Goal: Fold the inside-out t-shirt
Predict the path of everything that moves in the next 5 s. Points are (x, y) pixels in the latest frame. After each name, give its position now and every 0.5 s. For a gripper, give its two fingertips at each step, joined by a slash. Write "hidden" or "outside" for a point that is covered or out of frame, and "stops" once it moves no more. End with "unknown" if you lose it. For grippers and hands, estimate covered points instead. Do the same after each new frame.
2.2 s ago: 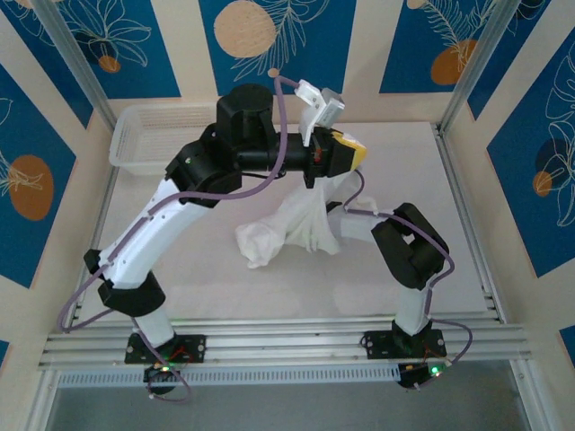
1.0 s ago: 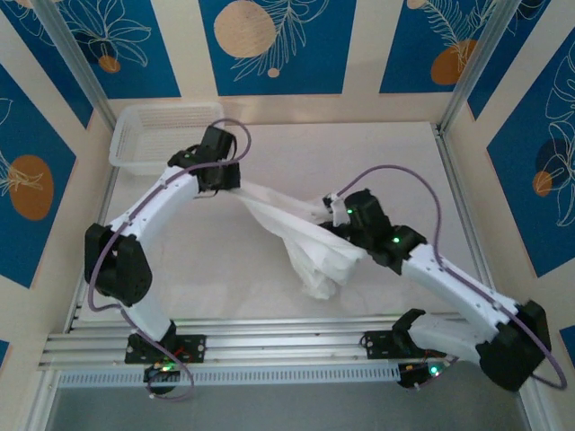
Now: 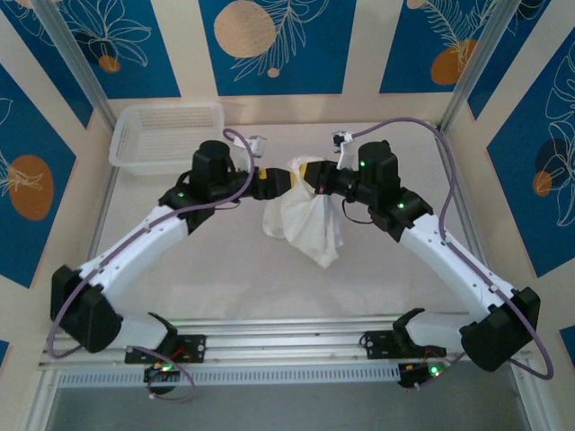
white t-shirt: (304, 212) (315, 215) (323, 220) (314, 222) (302, 232) (293, 232) (296, 230) (298, 234) stops
robot's left gripper: (280, 176)/(294, 178) (276, 205)/(276, 205) (246, 211)/(262, 207) (286, 195)/(298, 201) (287, 173)/(287, 173) (288, 178)/(288, 178) (253, 185)/(258, 184) (267, 205)/(279, 204) (289, 214)/(289, 214) (282, 196)/(282, 196) (288, 200)/(288, 200)
robot's right gripper: (303, 167)/(305, 167) (331, 169)/(332, 170) (330, 167)/(331, 168) (308, 174)/(309, 175) (317, 217)/(322, 218) (300, 221)/(315, 211) (324, 188)/(325, 188) (329, 192)/(329, 192) (341, 202)/(342, 202) (342, 254)/(351, 255) (299, 224)/(307, 220)

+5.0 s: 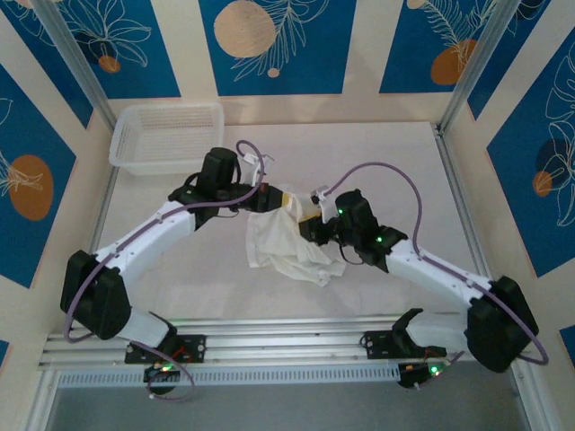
robot's left gripper: (287, 200)/(287, 200) (269, 201)/(275, 201) (248, 211)/(266, 218) (284, 210)/(296, 219) (303, 194)/(303, 194) (297, 202)/(297, 202) (291, 240)/(304, 248) (304, 244)/(304, 244) (310, 217)/(310, 217) (308, 218)/(308, 218) (275, 211)/(281, 212)
robot's right gripper: (300, 223)/(307, 219) (302, 218)/(302, 217) (309, 205)/(310, 205) (307, 203)/(307, 203) (337, 196)/(337, 197) (327, 217)/(339, 216) (322, 248)/(328, 247) (321, 234)/(322, 234) (339, 235)/(351, 236) (311, 237)/(326, 227) (316, 227)/(316, 226)

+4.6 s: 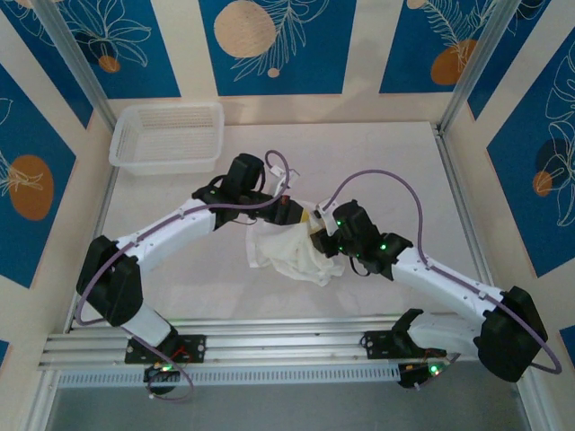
robot's left gripper: (307, 217)/(307, 217) (269, 214)/(280, 216) (286, 215)/(293, 219) (313, 230)/(320, 233) (318, 232)/(319, 233) (312, 213)/(312, 213) (308, 217)/(308, 217) (306, 221)/(306, 221) (277, 230)/(277, 230) (266, 220)/(280, 224) (288, 232)/(301, 247)
robot's right gripper: (314, 234)/(322, 230) (321, 220)/(322, 220) (327, 213)/(328, 213) (328, 215)/(328, 215) (328, 214)/(329, 214) (348, 221)/(352, 225) (326, 227)/(332, 227) (311, 235)/(321, 237) (321, 216)/(321, 216) (317, 231)/(317, 231) (317, 232)/(318, 232)

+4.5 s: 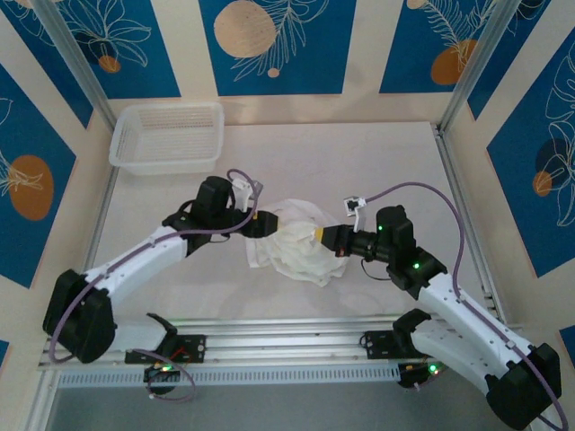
robot's left gripper: (266, 220)/(280, 223) (288, 232)/(302, 247) (286, 218)/(303, 237) (290, 217)/(291, 217) (299, 209)/(299, 209) (301, 216)/(301, 216) (291, 214)/(292, 215) (262, 212)/(275, 217) (283, 233)/(287, 232) (294, 233)/(302, 228) (291, 229)/(298, 225)
robot's right gripper: (317, 231)/(317, 231) (317, 232)/(318, 232) (317, 231)/(317, 231) (324, 226)/(325, 226) (336, 228)/(342, 230) (317, 249)/(329, 246) (313, 236)/(314, 236) (316, 222)/(316, 222) (314, 219)/(314, 219) (314, 221)/(315, 221) (311, 223)/(312, 223)

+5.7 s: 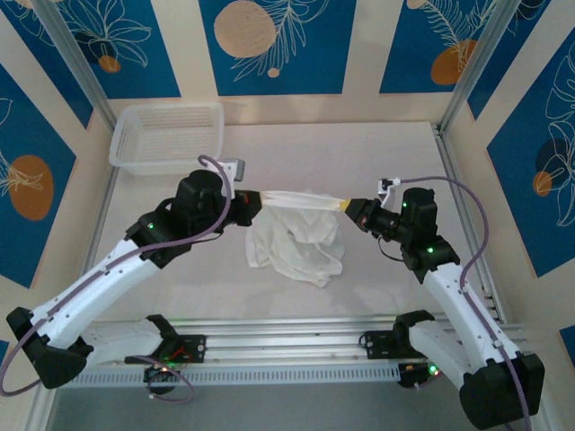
white t-shirt: (296, 234) (289, 245) (286, 252) (284, 258) (283, 253) (279, 244) (278, 246) (280, 247) (282, 247) (286, 248) (287, 249)
robot's left gripper: (259, 196)/(259, 196) (181, 214)/(198, 211) (233, 245)/(258, 253) (301, 243)/(325, 257) (267, 235)/(267, 235) (213, 223)/(213, 223) (212, 219)/(232, 215) (278, 236)/(293, 237) (241, 234)/(241, 234) (212, 234)/(215, 234) (235, 234)/(253, 231)
robot's right gripper: (343, 205)/(343, 205) (242, 252)/(245, 251) (274, 216)/(284, 219) (339, 229)/(352, 241) (332, 222)/(333, 222) (341, 207)/(341, 208) (352, 217)/(359, 225) (306, 211)/(320, 215) (332, 211)/(333, 211) (316, 218)/(330, 221) (265, 219)/(276, 215)

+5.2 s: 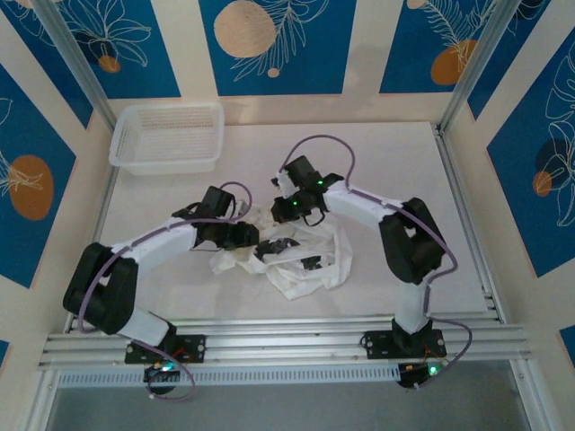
white t-shirt: (287, 249) (286, 244) (287, 244) (289, 242) (294, 236) (289, 238) (291, 242) (292, 244) stops
robot's left gripper: (249, 243)/(258, 241) (220, 223)/(230, 222) (254, 214)/(273, 222) (275, 205)/(275, 205) (283, 195)/(283, 195) (279, 201)/(279, 201) (258, 200)/(259, 199) (216, 205)/(235, 205) (275, 231)/(288, 237) (262, 198)/(262, 198) (284, 231)/(297, 238)
robot's right gripper: (275, 216)/(275, 216) (282, 194)/(283, 194) (278, 188)/(278, 189) (278, 187)/(279, 187) (320, 194)/(326, 198) (290, 233)/(303, 235) (295, 214)/(296, 214) (309, 204)/(310, 204) (308, 203)/(309, 203) (326, 218)/(327, 218) (322, 221)/(322, 222)

